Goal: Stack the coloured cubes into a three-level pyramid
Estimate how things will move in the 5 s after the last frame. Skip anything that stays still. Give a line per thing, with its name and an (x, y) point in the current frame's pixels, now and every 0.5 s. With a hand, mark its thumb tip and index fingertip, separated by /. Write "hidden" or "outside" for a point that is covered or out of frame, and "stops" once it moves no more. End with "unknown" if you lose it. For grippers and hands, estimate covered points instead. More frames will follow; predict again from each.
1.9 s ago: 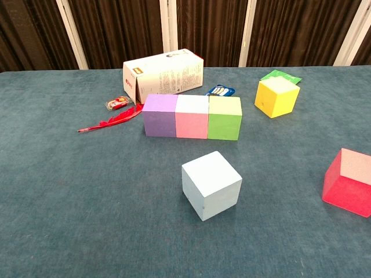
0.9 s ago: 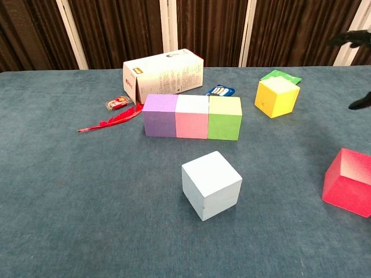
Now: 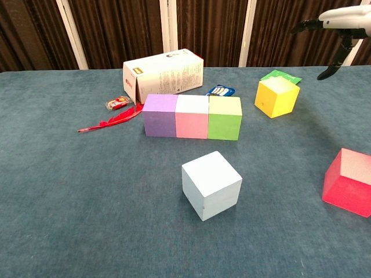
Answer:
yellow cube: (277, 97) (277, 97) (277, 97) (277, 97) (277, 97) (278, 97) (278, 96) (286, 86) (310, 85) (344, 99) (344, 116)
right robot hand: (318, 79)/(292, 32) (295, 92)/(268, 49) (292, 97)/(267, 61) (291, 101)/(267, 69) (289, 104)/(269, 75) (283, 103)/(267, 78) (280, 102)/(267, 79) (288, 91)/(277, 67) (312, 90)/(300, 64) (344, 104)/(332, 77) (339, 122)/(328, 94)

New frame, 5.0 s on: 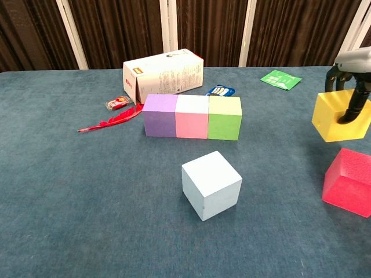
yellow cube: (344, 116) (328, 120) (322, 126) (318, 127) (314, 129) stops
right robot hand: (339, 122)/(328, 94) (322, 125)/(316, 98) (317, 130)/(311, 104) (316, 130)/(308, 103) (320, 131)/(306, 94) (322, 129)/(304, 85) (328, 135)/(306, 89) (327, 138)/(303, 98) (320, 136)/(299, 106) (315, 137)/(299, 110) (315, 136)/(301, 108)

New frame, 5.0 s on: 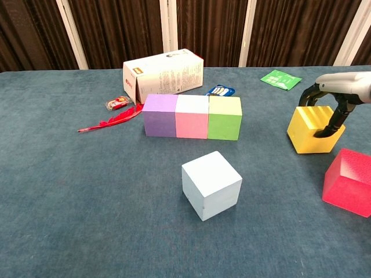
yellow cube: (315, 130) (318, 112) (283, 72) (241, 79) (219, 84) (211, 85) (207, 86) stops
right robot hand: (315, 136)/(301, 108) (317, 116)/(303, 89) (278, 72)/(267, 46) (234, 81)/(228, 54) (212, 86)/(208, 60) (203, 86)/(200, 61) (200, 87)/(197, 63) (198, 90)/(196, 65) stops

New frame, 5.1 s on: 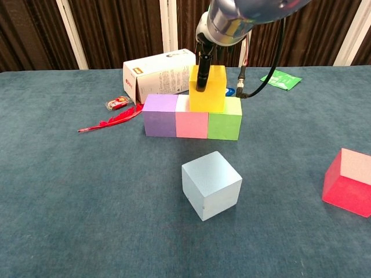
right robot hand: (200, 90)/(198, 66) (201, 91)/(198, 66) (201, 89)/(198, 65) (201, 90)/(198, 66) (201, 90)/(198, 66) (200, 91)/(197, 64) (202, 87)/(199, 49) (223, 50)/(227, 9) outside outside outside

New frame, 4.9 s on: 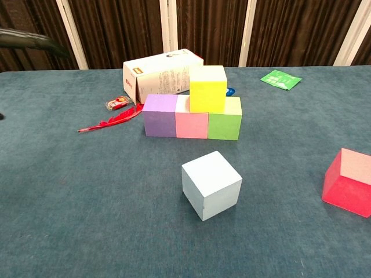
light blue cube: (211, 185) (211, 185) (211, 185) (211, 185) (211, 185) (211, 185) (210, 185) (206, 182) (199, 172) (177, 153) (116, 120)
left robot hand: (3, 117)/(68, 56) (74, 141)/(138, 87) (119, 158)/(180, 108) (158, 176)/(216, 129) (180, 189)/(235, 147) (187, 193)/(239, 157) (190, 193)/(236, 163) (190, 189)/(229, 165) (183, 177)/(222, 155) (159, 156)/(200, 134) (98, 121)/(138, 99)

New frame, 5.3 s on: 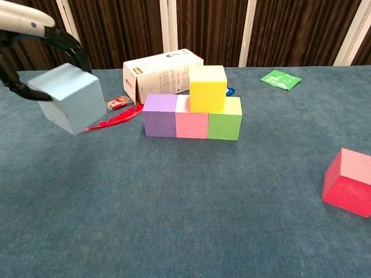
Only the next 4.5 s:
light blue cube: (69, 98) (88, 79) (126, 70) (129, 64) (134, 63) (142, 71) (150, 79) (158, 83) (161, 82) (166, 85)
left robot hand: (51, 98)/(88, 75) (76, 79)/(98, 54) (124, 68)/(136, 45) (129, 62)/(138, 39) (134, 62)/(142, 39) (144, 70)/(149, 47) (152, 76)/(154, 55) (160, 80)/(162, 59) (164, 79)/(167, 58) (169, 83)/(172, 62)

